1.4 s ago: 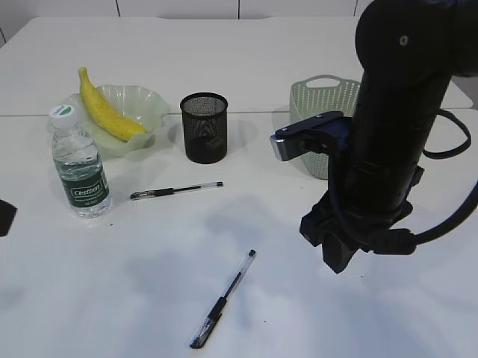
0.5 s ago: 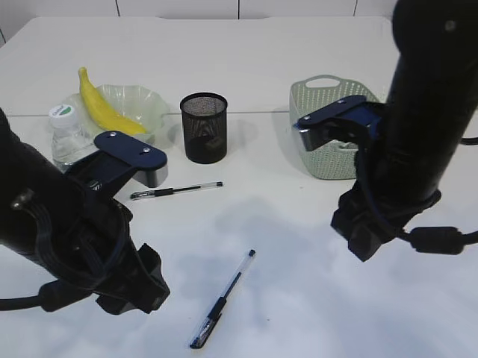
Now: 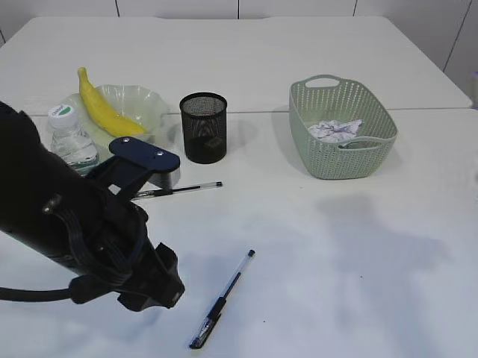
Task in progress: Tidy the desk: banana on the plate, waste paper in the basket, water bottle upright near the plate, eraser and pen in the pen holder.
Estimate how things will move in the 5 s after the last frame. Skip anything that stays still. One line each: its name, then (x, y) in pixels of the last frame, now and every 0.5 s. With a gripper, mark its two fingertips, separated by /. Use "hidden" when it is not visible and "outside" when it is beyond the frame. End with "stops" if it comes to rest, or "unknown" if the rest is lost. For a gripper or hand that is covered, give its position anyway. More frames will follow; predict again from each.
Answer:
clear pen with black grip: (223, 299) (223, 299) (223, 299) (223, 299) (223, 299) (222, 299) (211, 294) (188, 264) (165, 234) (152, 208) (154, 189)
robot's left gripper: (148, 279)/(175, 297) (178, 292)/(203, 312) (183, 329)/(208, 348) (198, 319)/(222, 335) (195, 324)/(218, 341) (201, 329)/(212, 337) (175, 320)/(178, 324) (166, 295)/(169, 299) (134, 237)/(137, 241) (106, 233)/(108, 237) (80, 211)/(82, 215)
robot's right gripper: outside outside outside outside outside outside outside outside outside outside (450, 178)/outside

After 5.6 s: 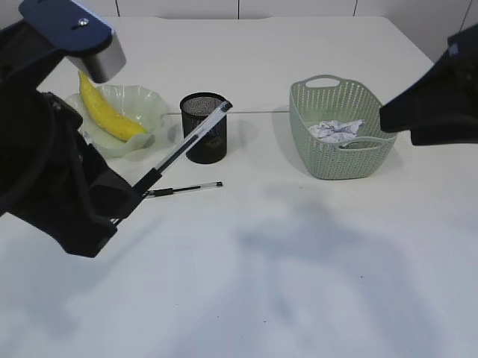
clear pen with black grip: (165, 165) (174, 159) stops
robot's left gripper: (124, 201)/(126, 204) (137, 193)/(140, 195) (140, 192)/(142, 194) (140, 192)/(142, 195) (140, 192)/(142, 195) (140, 193)/(143, 195) (138, 190)/(140, 192) stops
robot's right gripper: (387, 119)/(411, 132) (292, 89)/(313, 109) (231, 81)/(252, 107) (218, 73)/(237, 102) (205, 78)/(226, 106) (178, 106)/(202, 131) (184, 109)/(204, 129) (193, 117)/(202, 126) (194, 117)/(202, 125) (196, 117)/(199, 120) (195, 118)/(198, 120)

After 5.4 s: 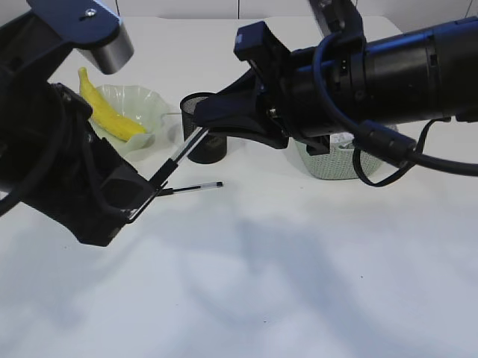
clear pen with black grip: (178, 159) (175, 158) (172, 154) (166, 135) (174, 104) (166, 41) (152, 11) (140, 0) hidden hidden hidden
robot's left gripper: (130, 182)/(142, 195) (109, 154)/(132, 176) (14, 25)/(44, 35) (76, 99)/(102, 109) (55, 83)/(79, 87) (24, 51)/(49, 54) (38, 49)/(68, 53) (102, 33)/(136, 32) (101, 9)/outside outside outside
robot's right gripper: (197, 118)/(200, 121) (196, 115)/(199, 117) (196, 112)/(199, 115) (192, 97)/(195, 100) (205, 69)/(207, 72) (204, 8)/(207, 12) outside outside outside stops

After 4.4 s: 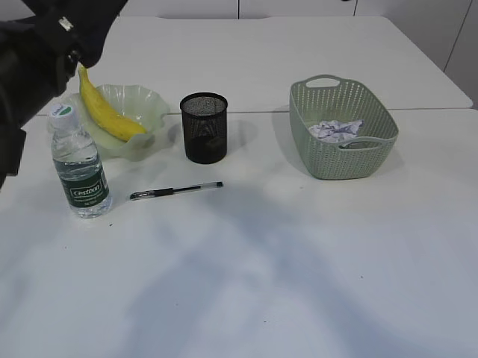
robot's left gripper: (102, 3)/outside outside outside outside outside outside outside outside outside outside outside

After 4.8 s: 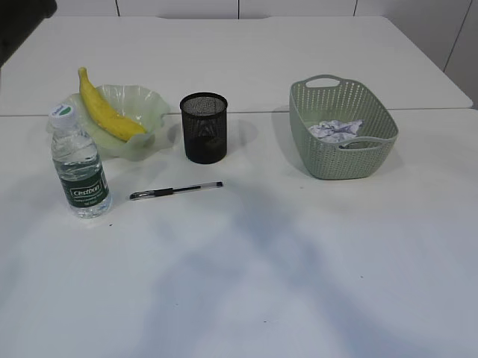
clear pen with black grip: hidden hidden hidden hidden hidden (196, 3) (189, 27) (183, 58) (184, 75) (186, 93) (192, 109)
robot's left gripper: outside outside outside outside outside outside (163, 6)/(167, 6) (178, 43)/(181, 43) (179, 64)/(182, 64) (184, 84)/(187, 84) (183, 90)/(190, 91)
robot's right gripper: outside outside outside outside (411, 98)/(463, 88) (439, 111)/outside (439, 110)/outside (438, 108)/outside (437, 107)/outside (437, 107)/outside (441, 105)/outside

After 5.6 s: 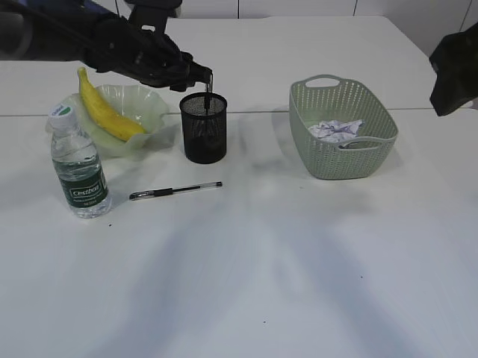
robot's left gripper: (178, 77)/(192, 80) (145, 14)/(161, 17) (63, 39)/(83, 44) (37, 87)/(57, 94) outside outside outside stops
robot's right gripper: (441, 105)/outside (440, 104)/outside (427, 108)/outside (426, 109)/outside (423, 114)/(475, 101) (381, 131)/(414, 106) (318, 149)/(329, 120) (302, 139)/(309, 109) (251, 114)/(256, 81) (193, 124)/(195, 93) (164, 138)/(171, 112)

